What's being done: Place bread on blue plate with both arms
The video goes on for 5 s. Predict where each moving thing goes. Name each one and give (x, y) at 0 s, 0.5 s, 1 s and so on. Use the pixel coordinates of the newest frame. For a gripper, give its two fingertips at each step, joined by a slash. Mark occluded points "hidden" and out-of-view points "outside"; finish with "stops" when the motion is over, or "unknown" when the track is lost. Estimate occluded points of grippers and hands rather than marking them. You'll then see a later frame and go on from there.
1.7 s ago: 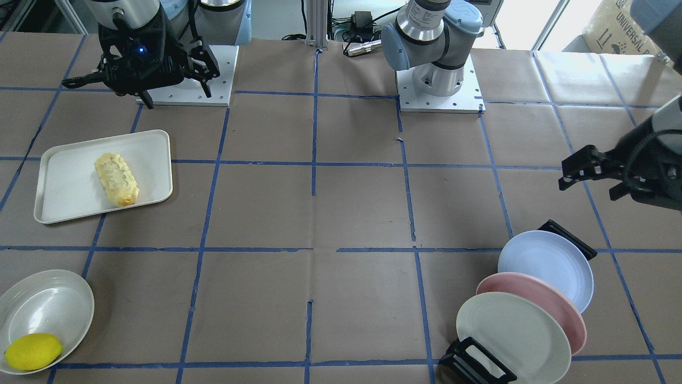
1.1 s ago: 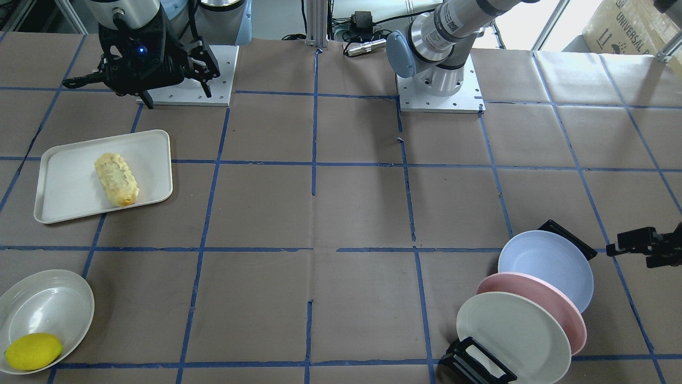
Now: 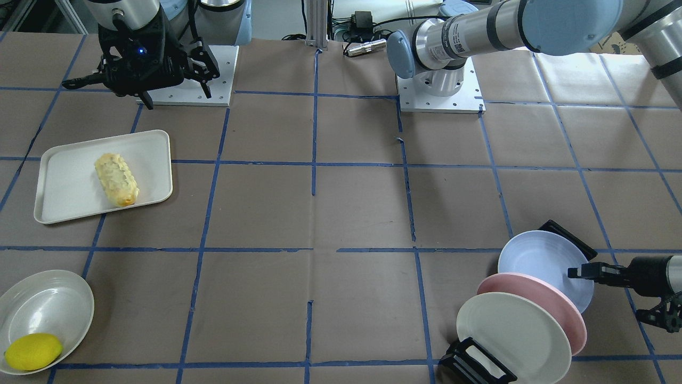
blue plate: (546, 273) (548, 271) (560, 255) (523, 224) (472, 190) (417, 172) (354, 191) (322, 211) (305, 225) (299, 232) (296, 235)
robot's left gripper: (580, 277)/(567, 273) (583, 275)/(581, 274) (599, 259)/(596, 258) (599, 225)/(596, 224) (531, 181)/(528, 180) (456, 173)/(453, 172) (392, 192)/(390, 191) (355, 216)/(352, 215) (339, 226)/(336, 226) (353, 237)/(339, 233) (410, 237)/(372, 230)
robot's right gripper: (208, 96)/(155, 106) (208, 96)/(155, 106) (208, 96)/(155, 106) (208, 96)/(154, 106) (207, 96)/(154, 107) (204, 93)/(150, 102) (203, 92)/(149, 101) (204, 94)/(151, 103) (195, 98)/(144, 111) (127, 131)/(81, 150) (125, 151)/(85, 170)

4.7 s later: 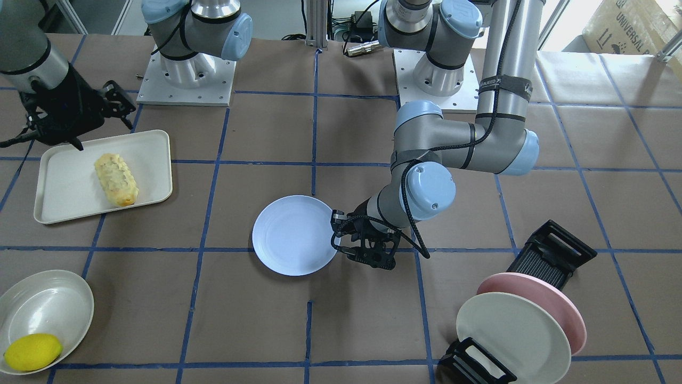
yellow bread loaf: (116, 179) (116, 179) (116, 179) (127, 183) (142, 188) (157, 193) (207, 209) (257, 226) (294, 240) (292, 245) (290, 249)
robot's left gripper: (369, 240)/(345, 234) (438, 223)/(397, 218) (486, 176)/(439, 173) (494, 135)/(444, 132) (497, 132)/(446, 128) (487, 124)/(437, 119) (490, 122)/(440, 120) (494, 124)/(444, 123) stops
robot's right gripper: (121, 143)/(78, 163) (126, 155)/(86, 174) (120, 168)/(82, 186) (127, 169)/(93, 186) (127, 171)/(107, 179) (156, 181)/(151, 182) (196, 184)/(191, 185) (269, 208)/(264, 210) (297, 226)/(289, 229) (306, 234)/(272, 246) (268, 226)/(225, 238)

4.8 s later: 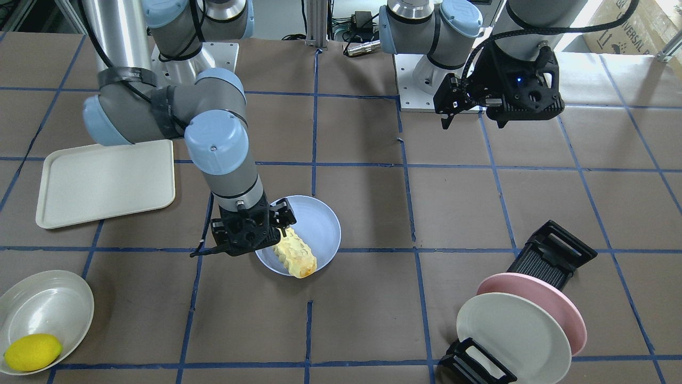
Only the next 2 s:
robot's right gripper: (284, 234)/(243, 247) (224, 187)/(175, 196) (199, 136)/(146, 142) (198, 126)/(146, 132) (197, 124)/(145, 129)

